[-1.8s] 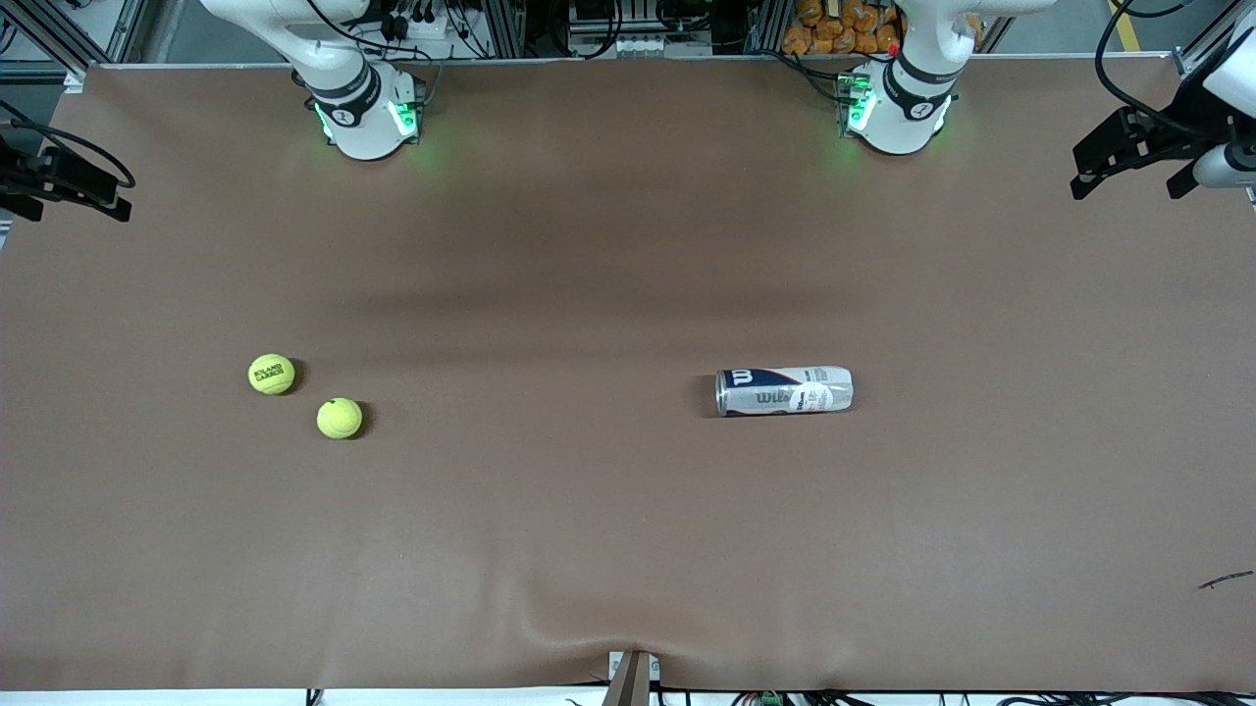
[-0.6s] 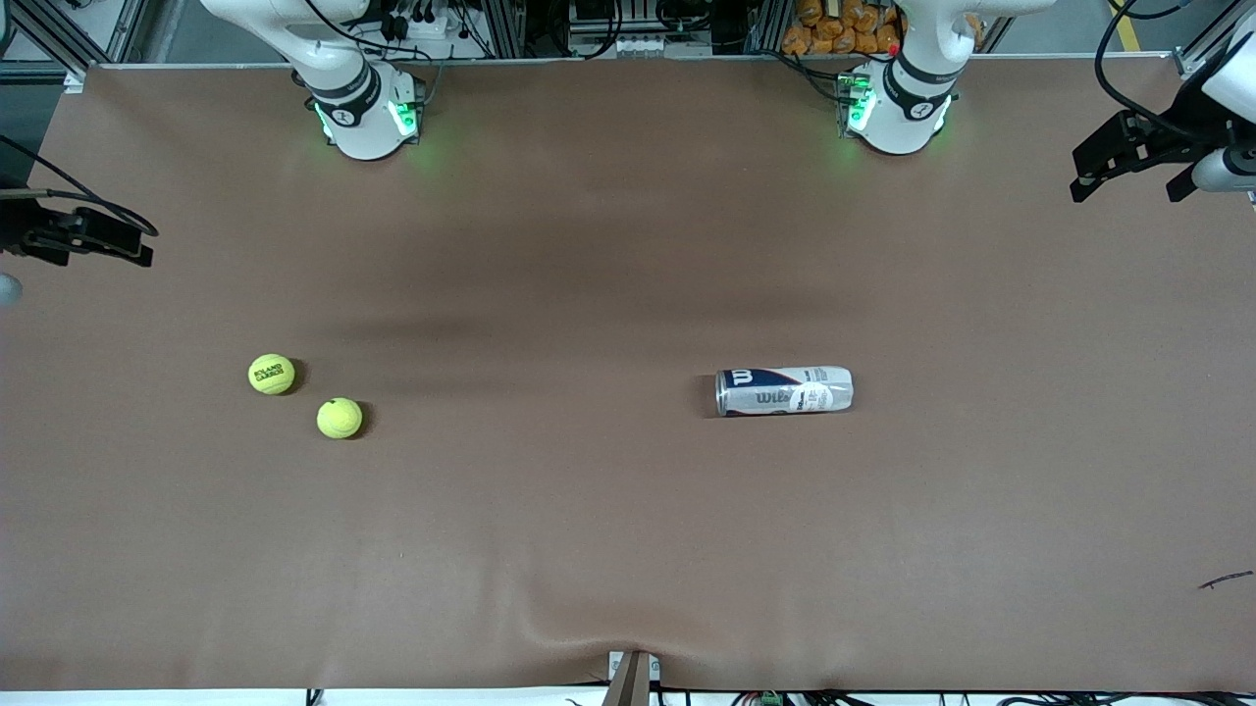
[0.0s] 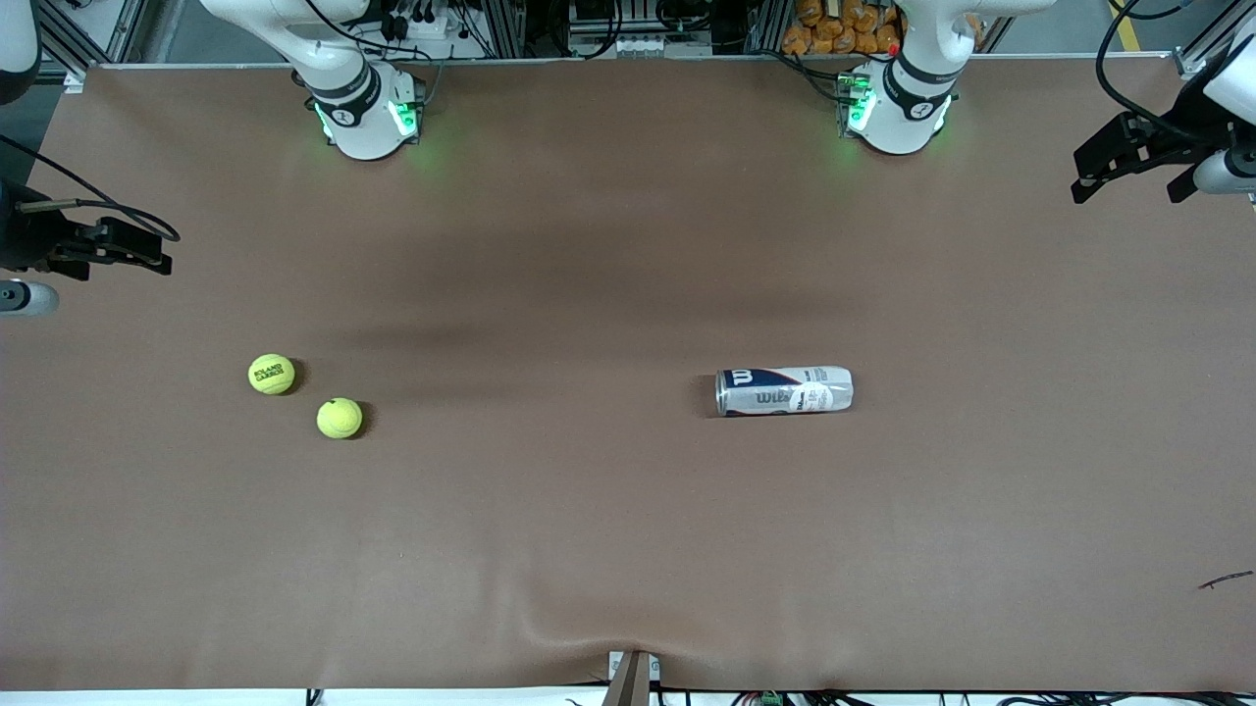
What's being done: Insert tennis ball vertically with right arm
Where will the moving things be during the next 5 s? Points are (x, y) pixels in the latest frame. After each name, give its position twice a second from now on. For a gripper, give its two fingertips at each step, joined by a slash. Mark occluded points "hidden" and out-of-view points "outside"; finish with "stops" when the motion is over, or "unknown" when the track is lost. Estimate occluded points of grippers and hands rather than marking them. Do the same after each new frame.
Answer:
robot's left gripper: (1077, 198)/(1166, 196) (1077, 200)/(1165, 198) (1080, 199)/(1169, 196) (1075, 198)/(1164, 197) (978, 220)/(1064, 230) (857, 248)/(933, 271) (773, 284)/(828, 318) (780, 311)/(809, 359) (802, 341)/(818, 392) (803, 360)/(812, 411) (807, 362)/(809, 414)
robot's right gripper: (92, 272)/(167, 267) (110, 279)/(184, 270) (115, 279)/(190, 271) (115, 280)/(189, 271) (114, 281)/(187, 271) (129, 311)/(199, 285) (179, 381)/(235, 340) (241, 446)/(287, 404) (303, 443)/(342, 404) (318, 433)/(355, 398) (329, 427)/(355, 403)

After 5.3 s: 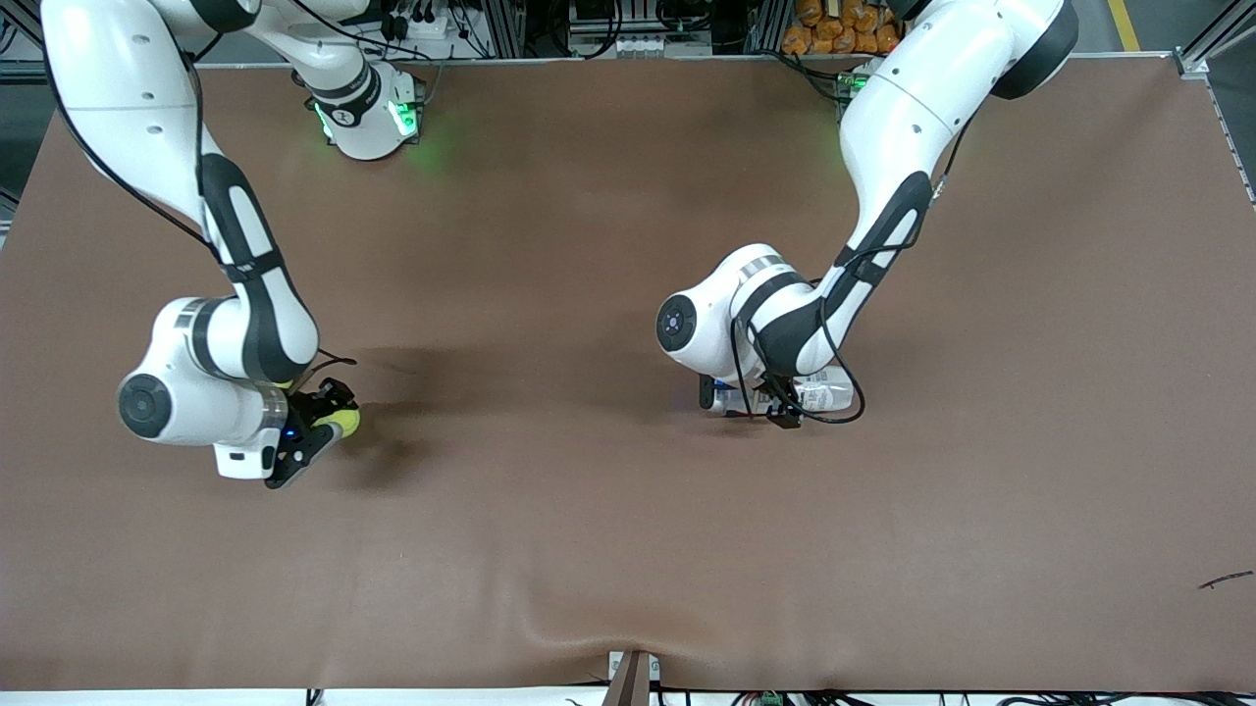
yellow tennis ball: (337, 418) (317, 423) (330, 414) (340, 400) (350, 390) (356, 379) (362, 373) (359, 374) (349, 377) stops
white and blue tennis ball can: (783, 390) (783, 390) (783, 390) (782, 389) (778, 389) (771, 391) (762, 395) (729, 401) (672, 405) (622, 407) (573, 409)
robot's left gripper: (804, 361)/(806, 413) (802, 358)/(805, 409) (801, 360)/(804, 411) (799, 363)/(802, 409) (799, 366)/(802, 406) (793, 368)/(797, 405) (779, 376)/(784, 411) (751, 382)/(755, 416) (669, 402)/(678, 435) (593, 403)/(609, 434) (558, 411)/(576, 443)
robot's right gripper: (324, 430)/(351, 405) (301, 437)/(330, 414) (319, 424)/(346, 403) (330, 405)/(358, 391) (341, 393)/(370, 388) (349, 376)/(378, 377) (357, 369)/(387, 374) (350, 371)/(380, 376) (340, 374)/(370, 378) (339, 375)/(368, 377) (328, 377)/(359, 374)

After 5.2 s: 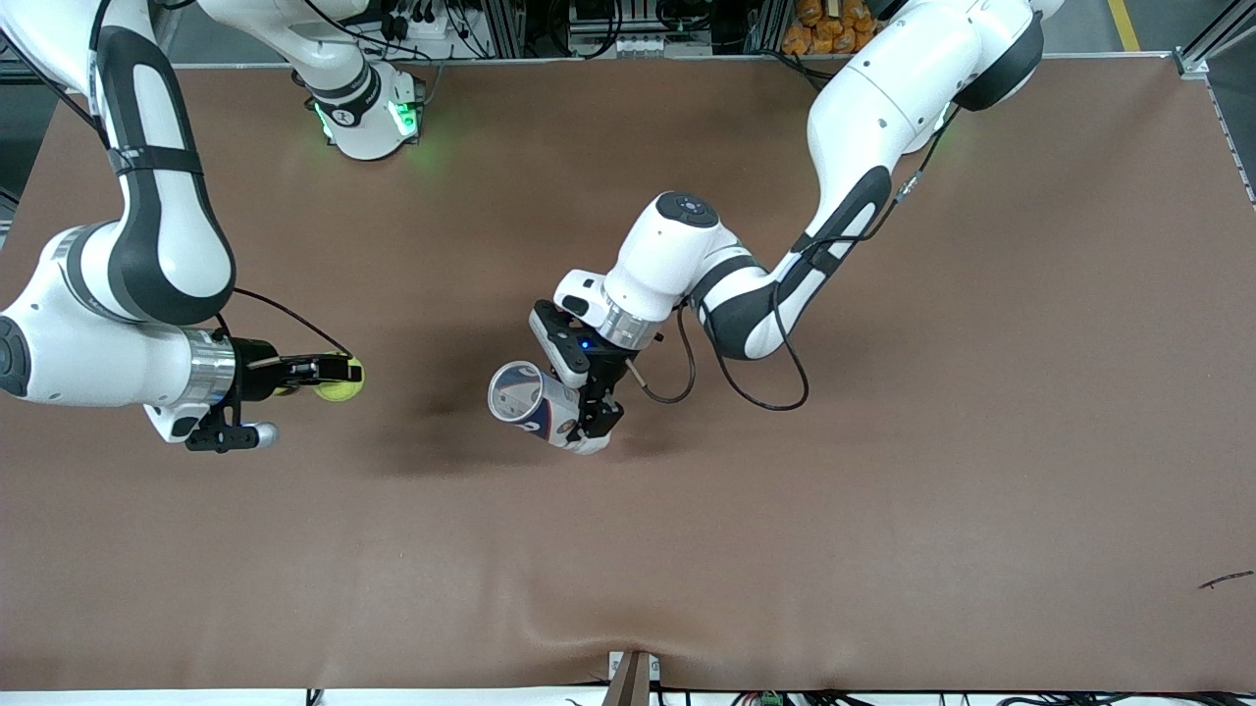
yellow tennis ball: (337, 377) (338, 378) (367, 379) (430, 373) (520, 400) (556, 399) (578, 392) (570, 385) stops
white and blue tennis ball can: (552, 410) (547, 396) (567, 401) (585, 412) stops
robot's right gripper: (326, 377)/(358, 374) (325, 379)/(357, 376) (347, 378)/(379, 383) (425, 364)/(446, 381) (521, 386)/(535, 416) (563, 396)/(576, 430) (575, 374)/(591, 408) (573, 365)/(593, 403) (546, 362)/(576, 406) (542, 358)/(573, 402) (506, 358)/(545, 396)

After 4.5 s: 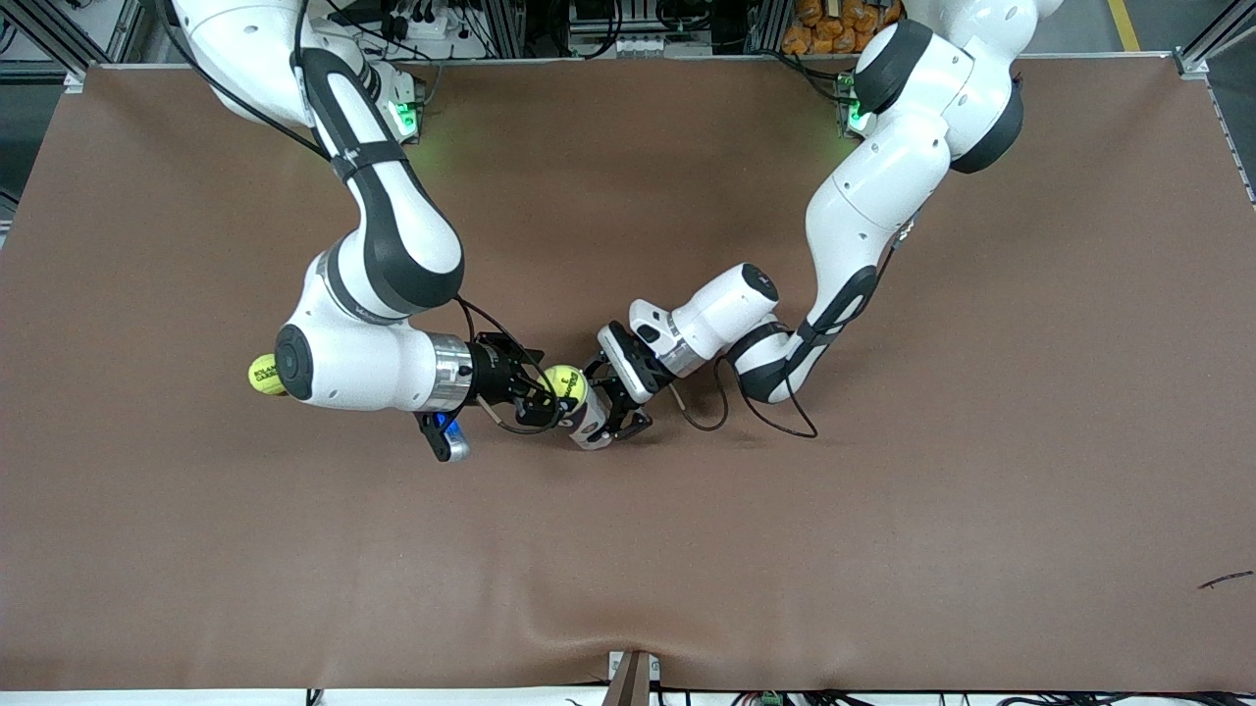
yellow tennis ball: (271, 373) (271, 373) (271, 373) (271, 373) (271, 373) (270, 375) (269, 376) (287, 394) (377, 411) (491, 408) (550, 400)
robot's right gripper: (542, 358)/(573, 402) (506, 358)/(545, 396) (358, 388)/(414, 408) (237, 408)/(293, 413) (227, 377)/(277, 377) (244, 364)/(292, 364) (250, 367)/(284, 366) (258, 394)/(292, 390) (368, 403)/(400, 401) (476, 401)/(509, 409) (562, 376)/(595, 390)

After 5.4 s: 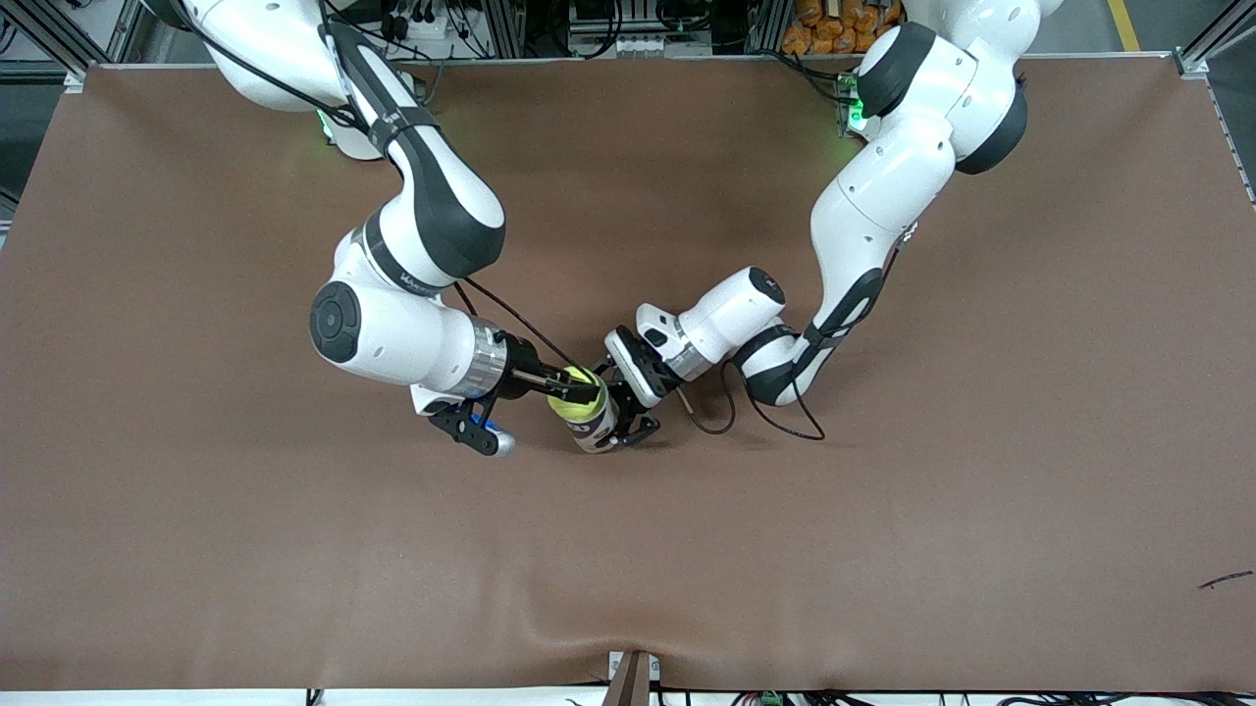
robot's left gripper: (574, 407)/(595, 445) (574, 407)/(595, 445) (574, 407)/(595, 445) (577, 398)/(602, 443) (601, 401)/(628, 445) (628, 408)/(660, 449) (653, 419)/(690, 458) (682, 454)/(728, 485) (726, 486)/(782, 500) (814, 460)/(881, 462) (967, 391)/(1048, 387)
robot's right gripper: (562, 378)/(594, 392) (551, 372)/(598, 393) (529, 381)/(581, 396) (404, 394)/(463, 392) (256, 358)/(320, 348) (138, 289)/(211, 276) (100, 271)/(178, 264) (64, 265)/(143, 265) (46, 250)/(124, 256) stops

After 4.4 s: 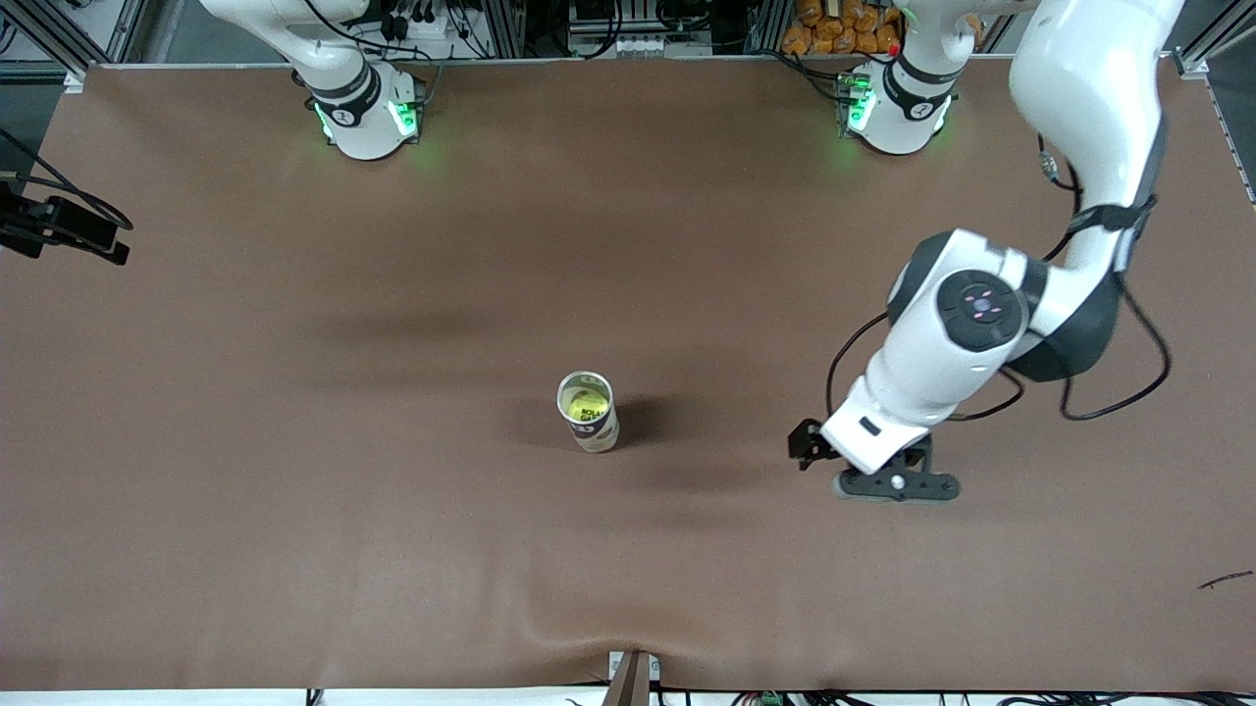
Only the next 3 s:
robot's left gripper: (801, 467)/(868, 471) (945, 402)/(1024, 398) (1060, 349)/(1150, 341) (1106, 308)/(1192, 295) (1078, 226)/(1159, 215) (1054, 195)/(1133, 186) (1083, 185)/(1171, 181)

